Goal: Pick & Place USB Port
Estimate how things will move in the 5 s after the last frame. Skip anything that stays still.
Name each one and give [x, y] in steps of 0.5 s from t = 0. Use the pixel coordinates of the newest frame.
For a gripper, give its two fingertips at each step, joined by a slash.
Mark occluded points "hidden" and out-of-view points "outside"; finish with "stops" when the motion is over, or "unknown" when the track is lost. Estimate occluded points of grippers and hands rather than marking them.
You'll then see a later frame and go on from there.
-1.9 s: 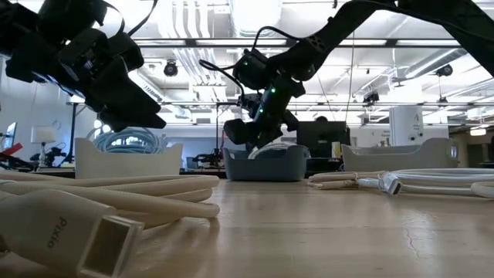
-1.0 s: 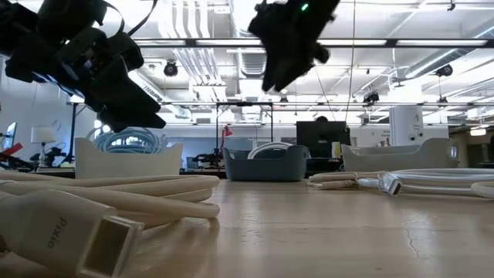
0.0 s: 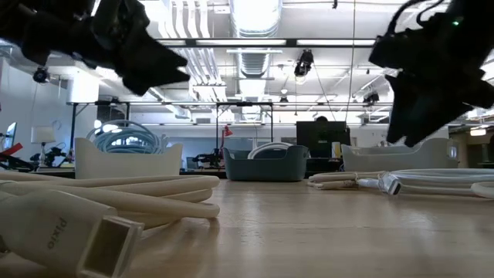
white coiled cable: [440, 182] [440, 182] [440, 182] [440, 182] [443, 182] [440, 178] [416, 155] [388, 136] [338, 133] [288, 130] [270, 140]
robot's left gripper: [187, 76]/[186, 64] [192, 64]/[191, 52] [191, 66]/[186, 53] [190, 67]/[186, 54] [190, 68]/[185, 55] [189, 70]/[185, 57] [189, 72]/[184, 58] [188, 73]/[184, 60] [188, 74]/[184, 61] [186, 79]/[181, 67] [186, 80]/[181, 68]
robot's right gripper: [390, 142]/[406, 145] [394, 149]/[411, 154] [399, 155]/[413, 163] [406, 170]/[421, 178] [422, 147]/[430, 148] [448, 195]/[456, 190] [437, 209]/[441, 206] [333, 112]/[334, 112] [271, 90]/[273, 90] [255, 120]/[257, 120] [242, 138]/[246, 138]

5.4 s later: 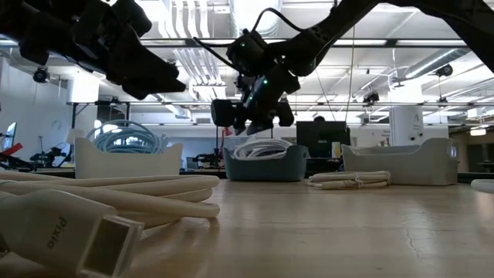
robot's left gripper: [183, 86]/[178, 75] [182, 88]/[177, 77] [182, 89]/[177, 77] [182, 88]/[177, 76] [183, 86]/[178, 73] [184, 83]/[180, 70] [181, 91]/[177, 77] [176, 94]/[170, 81] [192, 76]/[176, 54] [206, 59]/[190, 37] [205, 62]/[189, 41]
robot's right gripper: [237, 133]/[246, 133] [223, 117]/[235, 118] [246, 60]/[255, 63] [296, 68]/[305, 75] [346, 105]/[353, 113] [356, 82]/[358, 99] [368, 96]/[369, 114] [347, 92]/[349, 106] [327, 112]/[330, 120] [330, 150]/[334, 150] [338, 182]/[343, 180]

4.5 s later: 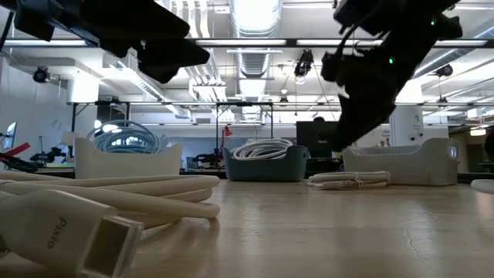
beige coiled cable: [349, 180] [349, 180] [353, 179] [331, 151] [339, 83] [374, 101] [400, 135] [412, 142] [423, 149] [428, 158] [428, 158]
light grey plastic bin: [400, 163] [400, 163] [400, 163] [400, 163] [400, 163] [400, 163] [403, 163] [419, 163] [431, 164] stops
robot's left gripper: [206, 59]/[190, 37] [205, 62]/[189, 41] [205, 64]/[188, 44] [204, 66]/[187, 46] [202, 70]/[185, 50] [202, 70]/[185, 50] [203, 71]/[187, 52] [204, 72]/[189, 53] [204, 72]/[189, 52] [204, 72]/[189, 52] [175, 122]/[154, 105]
robot's right gripper: [330, 150]/[334, 150] [338, 182]/[343, 180] [334, 183]/[335, 182] [309, 139]/[309, 139] [315, 64]/[315, 64] [353, 98]/[353, 98] [377, 129]/[377, 128] [387, 140]/[389, 140] [375, 139]/[387, 137] [330, 116]/[343, 114] [310, 86]/[322, 90]

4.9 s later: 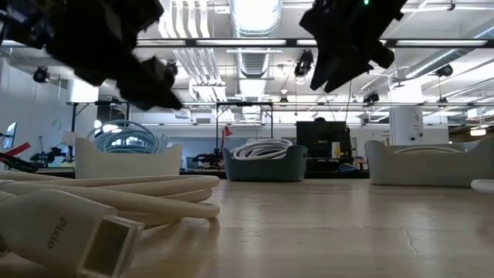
beige Pixio HDMI cable: [96, 218] [98, 213] [102, 205] [132, 187] [188, 166] [203, 161] [212, 158] [217, 160] [245, 139] [289, 102] [365, 81]
robot's left gripper: [183, 101]/[163, 83] [159, 196]/[139, 197] [156, 202]/[148, 204] [201, 160]/[200, 161] [217, 132]/[217, 132] [223, 119]/[223, 119] [225, 117]/[225, 118] [224, 118]/[224, 119] [225, 111]/[224, 117] [205, 44]/[206, 41] [182, 69]/[182, 66]
robot's right gripper: [313, 89]/[325, 91] [291, 88]/[301, 96] [282, 85]/[288, 98] [261, 107]/[268, 118] [238, 128]/[248, 136] [244, 129]/[251, 133] [250, 134]/[250, 134] [249, 134]/[249, 134] [251, 133]/[251, 133] [295, 103]/[295, 104] [373, 57]/[373, 57]

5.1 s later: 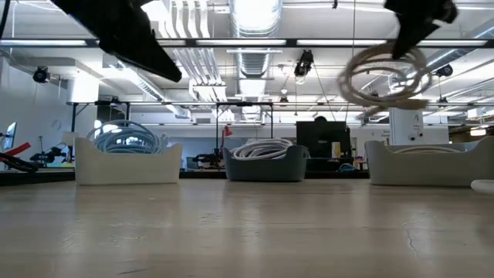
beige coiled cable: [428, 158] [428, 158] [427, 159] [421, 159] [415, 158] stops
beige Pixio HDMI cable: [384, 80] [411, 106] [415, 131] [407, 133] [399, 135] [395, 139] [399, 148] stops
light grey plastic bin: [431, 164] [431, 164] [429, 164] [423, 164] [416, 164] stops
robot's right gripper: [392, 58]/[392, 58] [424, 82]/[425, 82] [435, 111]/[436, 111] [427, 128]/[433, 126] [406, 127]/[418, 124] [387, 107]/[398, 105] [423, 127]/[436, 124] [411, 108]/[424, 112] outside/[485, 115] outside outside

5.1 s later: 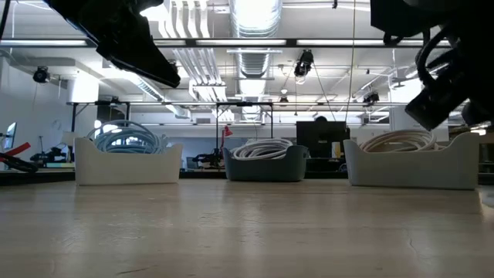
beige coiled cable: [492, 198] hidden [473, 172] [398, 125] [351, 117] [366, 115] [400, 120] [413, 131] [409, 132] stops
robot's left gripper: [176, 82]/[177, 79] [176, 81]/[177, 79] [177, 81]/[177, 80] [177, 81]/[177, 79] [178, 80]/[179, 78] [178, 79]/[180, 77] [178, 79]/[180, 77] [179, 78]/[180, 77] [180, 78]/[181, 76] [180, 78]/[181, 76] [177, 50]/[179, 45]
robot's right gripper: outside outside outside [381, 139]/[381, 139] [363, 104]/[363, 103] [367, 99]/[369, 98] [433, 111]/[436, 110] [441, 140]/[445, 138] [434, 140]/[444, 135] [426, 122]/[439, 117] [373, 88]/[381, 88]

